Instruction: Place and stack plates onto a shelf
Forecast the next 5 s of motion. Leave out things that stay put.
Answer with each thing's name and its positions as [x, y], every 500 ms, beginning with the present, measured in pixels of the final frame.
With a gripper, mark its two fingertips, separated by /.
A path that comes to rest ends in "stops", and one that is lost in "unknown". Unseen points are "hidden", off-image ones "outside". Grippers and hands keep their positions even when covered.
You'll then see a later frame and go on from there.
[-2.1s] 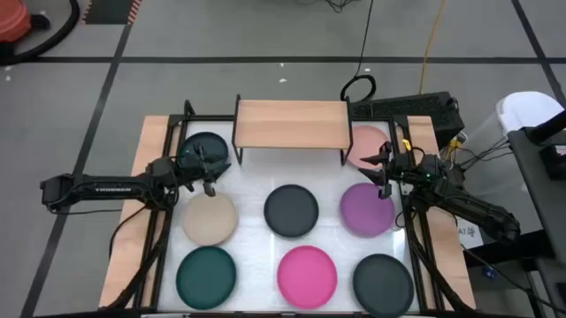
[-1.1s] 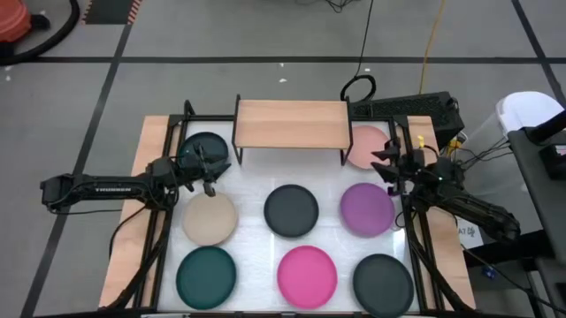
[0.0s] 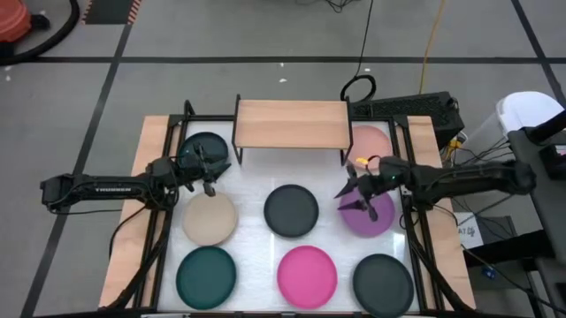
magenta plate: [307, 276] [307, 276] [307, 276] [322, 278] [298, 152] [273, 109] [263, 113] [268, 125] [264, 130] stops
robot's left gripper: [229, 157]/[231, 165] [229, 157]/[231, 165] [229, 157]/[231, 165] [229, 157]/[231, 165] [229, 157]/[231, 165] [229, 157]/[231, 165] [229, 157]/[231, 165] [229, 157]/[231, 165] [229, 157]/[231, 165] [228, 156]/[229, 163] [248, 172]/[249, 179]
robot's right gripper: [336, 208]/[332, 199] [325, 248]/[321, 239] [316, 254]/[315, 246] [313, 249]/[313, 248] [315, 117]/[315, 117] [282, 92]/[282, 92] [277, 98]/[277, 98] [271, 103]/[275, 101] [302, 96]/[302, 88] [345, 180]/[341, 170] [349, 188]/[345, 178]

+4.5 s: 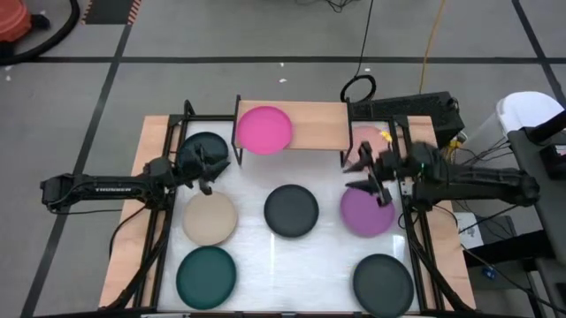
dark gray plate: [291, 210] [291, 210] [291, 210] [291, 210] [290, 209] [287, 202] [271, 141] [263, 126] stops
robot's left gripper: [228, 156]/[229, 163] [248, 172]/[249, 179] [285, 226]/[284, 233] [284, 231]/[284, 237] [283, 232]/[282, 238] [284, 226]/[284, 227] [272, 170]/[272, 170] [263, 151]/[264, 151] [262, 146]/[262, 150] [263, 145]/[264, 155] [269, 147]/[269, 157]

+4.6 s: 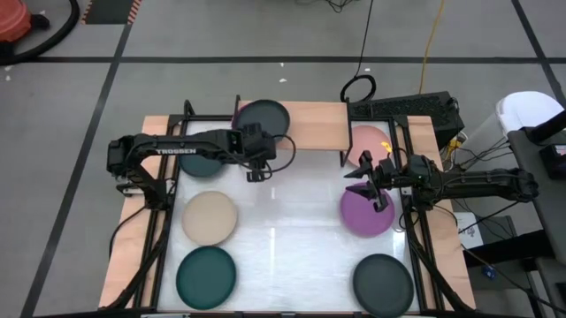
light pink plate: [368, 148] [368, 148] [368, 148] [368, 148] [368, 148] [368, 148] [368, 148] [368, 148] [368, 147] [368, 146] [377, 136]
robot's left gripper: [265, 147]/[266, 157] [269, 149]/[270, 159] [270, 146]/[270, 156] [265, 134]/[267, 144] [257, 128]/[262, 140] [255, 162]/[259, 173] [250, 146]/[255, 156] [248, 135]/[254, 144] stops
robot's right gripper: [346, 186]/[343, 177] [346, 186]/[343, 176] [346, 186]/[343, 176] [346, 186]/[343, 177] [345, 187]/[343, 177] [344, 174]/[346, 165] [361, 173]/[365, 165] [357, 165]/[362, 158] [358, 165]/[363, 159] [357, 171]/[363, 165] [362, 162]/[363, 161]

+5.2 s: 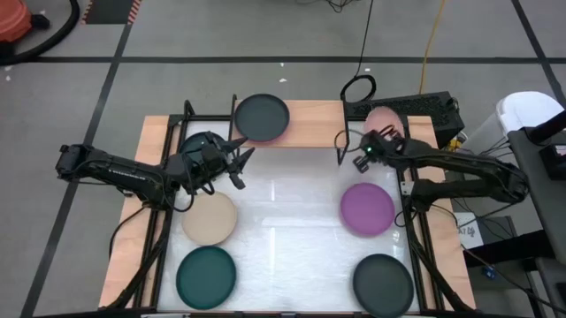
light pink plate: [384, 129] [335, 97] [285, 91] [261, 105] [261, 112] stops
beige plate: [210, 218] [210, 218] [210, 218] [210, 218] [210, 218] [210, 218] [210, 218] [210, 218] [208, 217] [209, 212] [239, 185]
robot's left gripper: [249, 138]/[255, 148] [251, 141]/[256, 151] [237, 145]/[243, 155] [236, 142]/[242, 152] [236, 142]/[242, 152] [242, 155]/[247, 166] [255, 195]/[258, 206] [238, 221]/[244, 229] [228, 224]/[235, 231] [226, 222]/[228, 225] [247, 228]/[247, 229]
robot's right gripper: [367, 147]/[367, 147] [333, 114]/[333, 114] [278, 114]/[278, 114] [264, 127]/[264, 127] [268, 134]/[269, 127] [284, 145]/[285, 135] [321, 184]/[321, 173] [332, 193]/[332, 183] stops

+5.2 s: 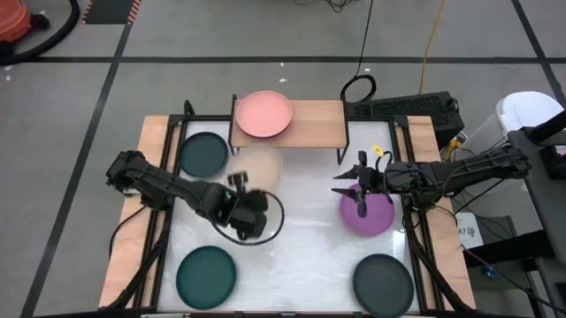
beige plate: [255, 171] [263, 109] stops
purple plate: [367, 209] [367, 209] [367, 209] [367, 209] [367, 209] [367, 209] [368, 208] [369, 205] [363, 201] [361, 198] [368, 191]
robot's left gripper: [258, 200]/[258, 200] [266, 139]/[266, 139] [267, 126]/[268, 129] [260, 117]/[263, 129] [248, 116]/[254, 130] [264, 155]/[267, 168] [263, 158]/[266, 172] [263, 159]/[267, 172] [263, 159]/[267, 172] [263, 159]/[267, 172] [268, 159]/[272, 172]
robot's right gripper: [332, 189]/[332, 179] [332, 189]/[332, 179] [332, 189]/[332, 179] [331, 187]/[332, 177] [345, 188]/[346, 178] [348, 224]/[349, 215] [351, 226]/[353, 217] [352, 227]/[354, 220] [352, 225]/[352, 222] [351, 223]/[351, 222] [359, 211]/[359, 211]

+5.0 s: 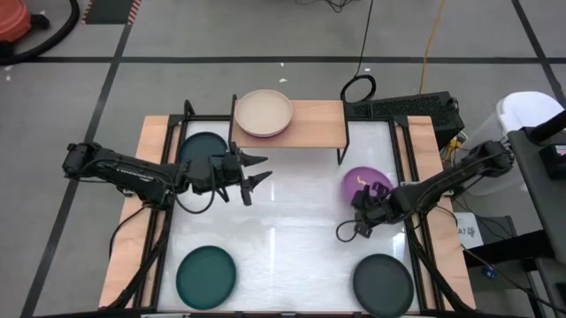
purple plate: [368, 191] [368, 166] [367, 141] [367, 116] [322, 101] [319, 111] [322, 118] [318, 121] stops
robot's right gripper: [359, 211]/[359, 211] [360, 193]/[360, 193] [359, 174]/[359, 174] [356, 141]/[356, 141] [319, 131]/[319, 131] [316, 135]/[316, 135] [320, 143]/[320, 143] [313, 144]/[313, 144] [310, 144]/[310, 142] [309, 149]/[310, 143] [324, 151]/[325, 142]

